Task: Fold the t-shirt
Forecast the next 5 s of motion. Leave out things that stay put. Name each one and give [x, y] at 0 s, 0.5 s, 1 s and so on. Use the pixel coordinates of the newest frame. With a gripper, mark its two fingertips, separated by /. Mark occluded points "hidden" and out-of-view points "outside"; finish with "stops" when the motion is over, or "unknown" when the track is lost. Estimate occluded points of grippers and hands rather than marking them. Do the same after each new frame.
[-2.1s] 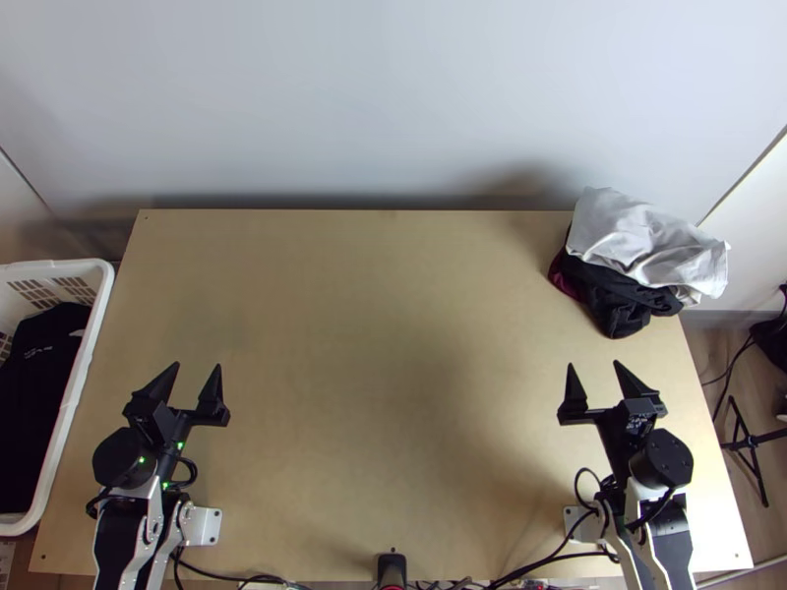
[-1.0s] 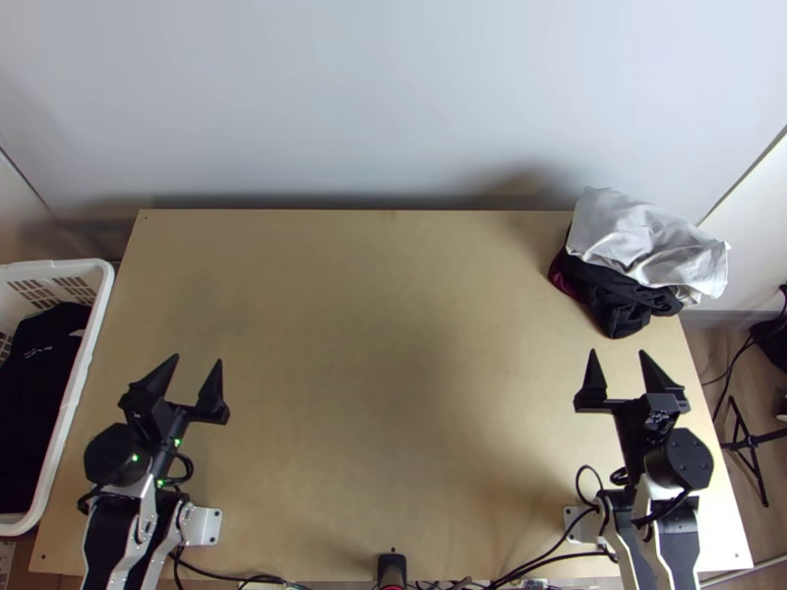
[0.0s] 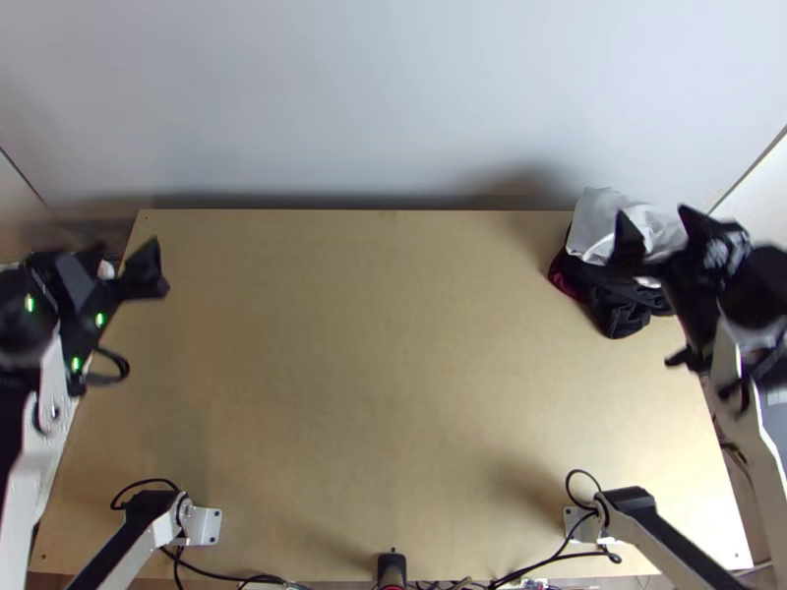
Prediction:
black printed t-shirt: [30, 406] [30, 406] [30, 406] [30, 406] [30, 406] [30, 405] [31, 404] [28, 391] [19, 359] [10, 337] [22, 311]
robot's left gripper: [109, 243]/[164, 238] [140, 225]/[189, 218] [120, 233]/[169, 225] [20, 296]/[67, 276] outside/[20, 331] outside/[27, 366] [11, 396]/[43, 372] [24, 382]/[26, 379] outside outside outside
robot's right gripper: [612, 208]/[678, 203] [565, 197]/[621, 190] [553, 208]/[606, 201] [541, 231]/[594, 220] [546, 239]/[602, 224] [557, 242]/[616, 225] [559, 248]/[620, 229] [558, 254]/[618, 235] [554, 262]/[613, 243] [561, 268]/[622, 250] [574, 270]/[636, 253]

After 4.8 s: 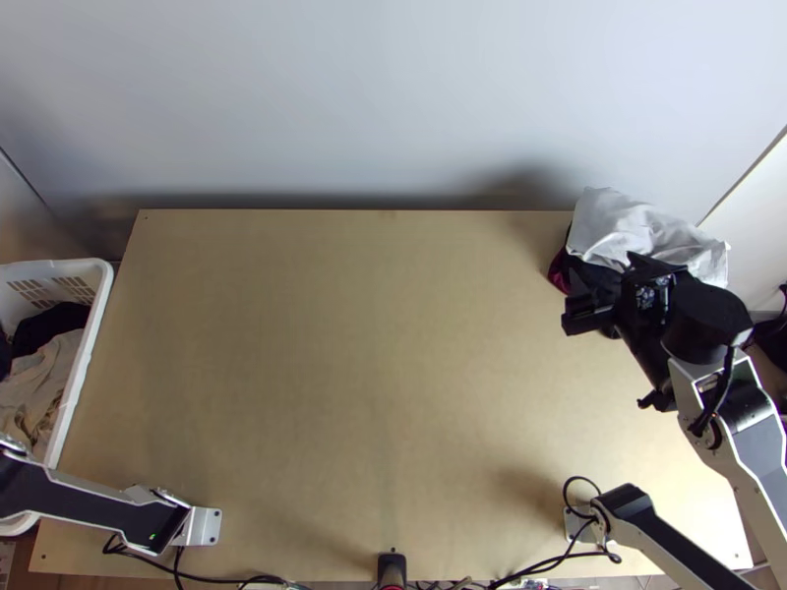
black printed t-shirt: [2, 344] [52, 261] [156, 252] [254, 299] [333, 346] [397, 370] [433, 366] [427, 365] [421, 364] stops
robot's left gripper: outside outside [117, 173]/[117, 172] [276, 249]/[277, 249] [393, 359]/[393, 360] [487, 371]/[487, 372] [510, 335]/[512, 337] [436, 313]/[444, 320] [412, 307]/[440, 334] [388, 284]/[422, 309] [350, 284]/[386, 306]
robot's right gripper: [567, 268]/[628, 250] [585, 271]/[650, 256] [612, 269]/[681, 258] [639, 263]/[711, 257] [638, 276]/[707, 274] [629, 307]/[691, 310] [623, 317]/[683, 321] [606, 326]/[664, 325] [576, 342]/[628, 335] [544, 340]/[589, 331] [507, 346]/[546, 335]

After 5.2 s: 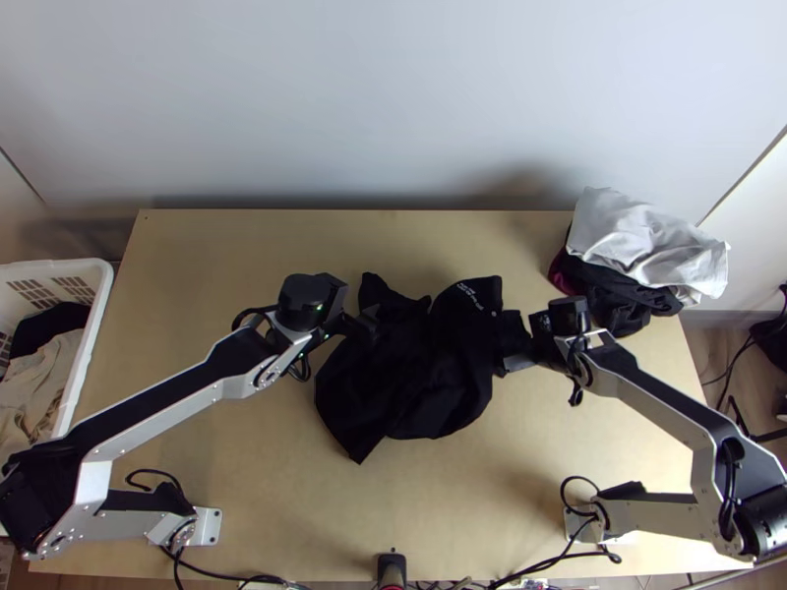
black printed t-shirt: [418, 364] [418, 364] [418, 364] [423, 358] [432, 349] [440, 339] [456, 333] [464, 332] stops
robot's left gripper: [342, 287]/[379, 308] [334, 288]/[371, 308] [332, 291]/[369, 311] [328, 290]/[365, 310] [325, 288]/[363, 307] [334, 307]/[370, 329] [352, 322]/[387, 350] [370, 320]/[404, 349] [361, 321]/[395, 348] [348, 323]/[383, 348] [342, 320]/[377, 344]
robot's right gripper: [500, 350]/[538, 339] [509, 351]/[548, 341] [501, 372]/[538, 364] [489, 359]/[518, 354] [504, 342]/[509, 341] [530, 282]/[535, 281] [571, 163]/[577, 161] [562, 173]/[595, 167] [555, 268]/[597, 266] [552, 306]/[590, 307] [567, 294]/[569, 294]

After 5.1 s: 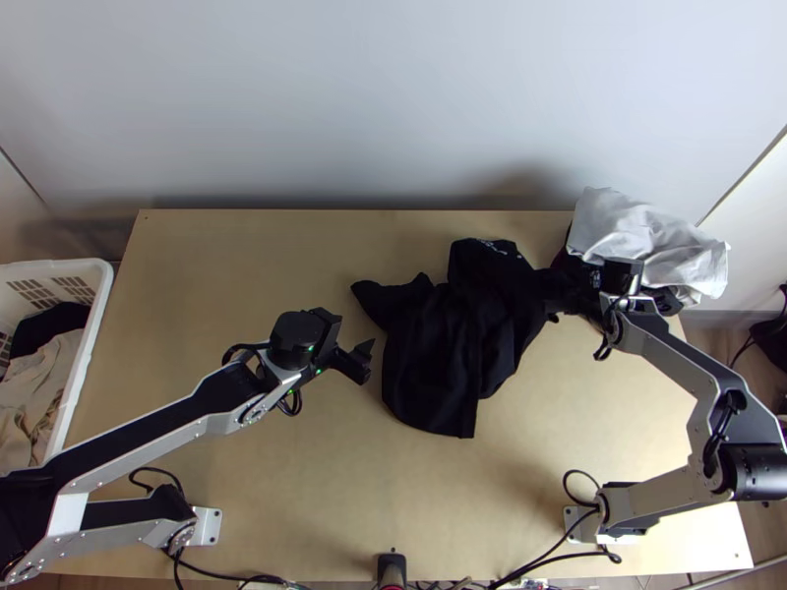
black printed t-shirt: [464, 332] [474, 312] [485, 292] [498, 282] [504, 282] [506, 285] [511, 275] [493, 265] [485, 267] [481, 272] [477, 277]
robot's left gripper: [341, 319]/[376, 343] [347, 324]/[381, 349] [365, 344]/[397, 373] [414, 353]/[446, 388] [438, 332]/[473, 361] [454, 358]/[484, 387] [451, 365]/[451, 365] [383, 254]/[383, 254] [196, 135]/[196, 135] [180, 165]/[180, 165] [287, 288]/[287, 288]
robot's right gripper: [568, 291]/[569, 291] [556, 257]/[557, 257] [586, 179]/[588, 179] [603, 162]/[605, 162] [611, 166]/[613, 166] [612, 170]/[614, 170] [620, 166]/[622, 166] [620, 161]/[622, 161] [629, 145]/[632, 144] [644, 131]/[646, 131] [648, 122]/[651, 122]

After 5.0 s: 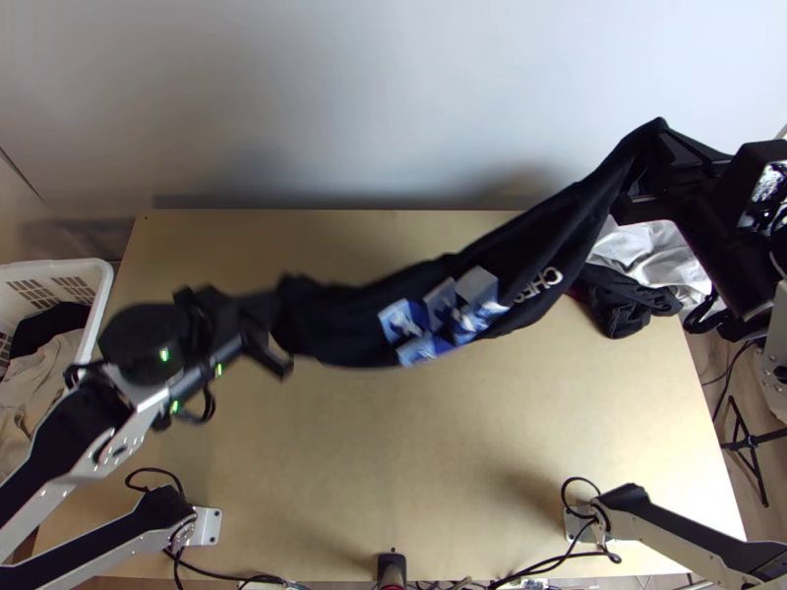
black printed t-shirt: [477, 277] [488, 312] [499, 305] [501, 305] [507, 308] [512, 312] [515, 312] [504, 307] [460, 188] [421, 129] [394, 119]
robot's left gripper: [287, 288]/[287, 288] [304, 408]/[320, 451] [327, 377]/[354, 411] [378, 333]/[412, 342] [424, 309]/[457, 308] [464, 307]/[496, 304] [472, 291]/[472, 291] [438, 206]/[438, 206] [282, 49]/[282, 49] outside outside
robot's right gripper: [648, 122]/[651, 122] [638, 122]/[640, 121] [617, 120]/[619, 120] [622, 121]/[624, 121] [637, 136]/[639, 136] [657, 145]/[660, 145] [655, 146]/[657, 146] [650, 147]/[652, 147] [687, 88]/[689, 88] [709, 10]/[711, 10] outside

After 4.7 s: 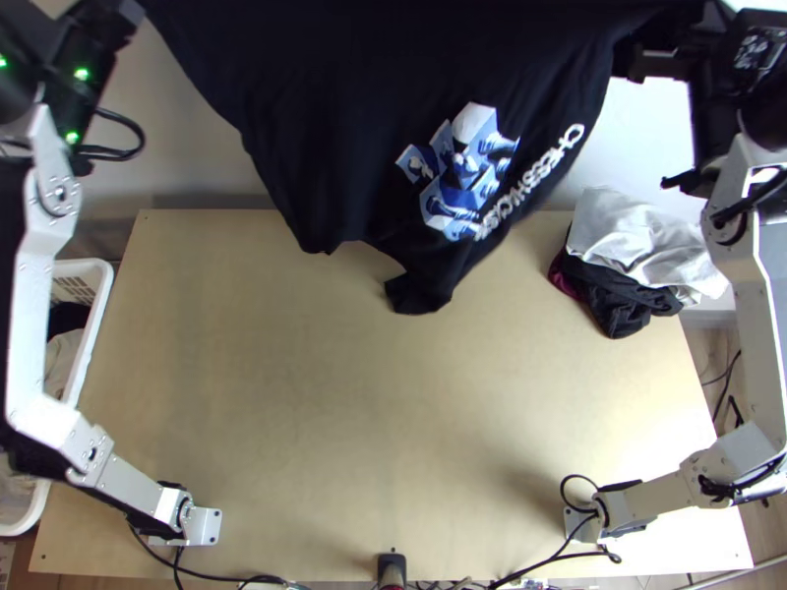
black printed t-shirt: [406, 122] [386, 118] [406, 227] [411, 350] [412, 366] [418, 430] [418, 409] [409, 405] [395, 380] [387, 347] [387, 353]
robot's left gripper: outside outside outside outside outside outside outside outside [34, 302]/[34, 302] [177, 266]/[177, 266] [226, 213]/[226, 213]
robot's right gripper: outside outside outside outside outside outside outside outside [749, 187]/[752, 187] [537, 195]/[538, 194] [490, 176]/[491, 176]

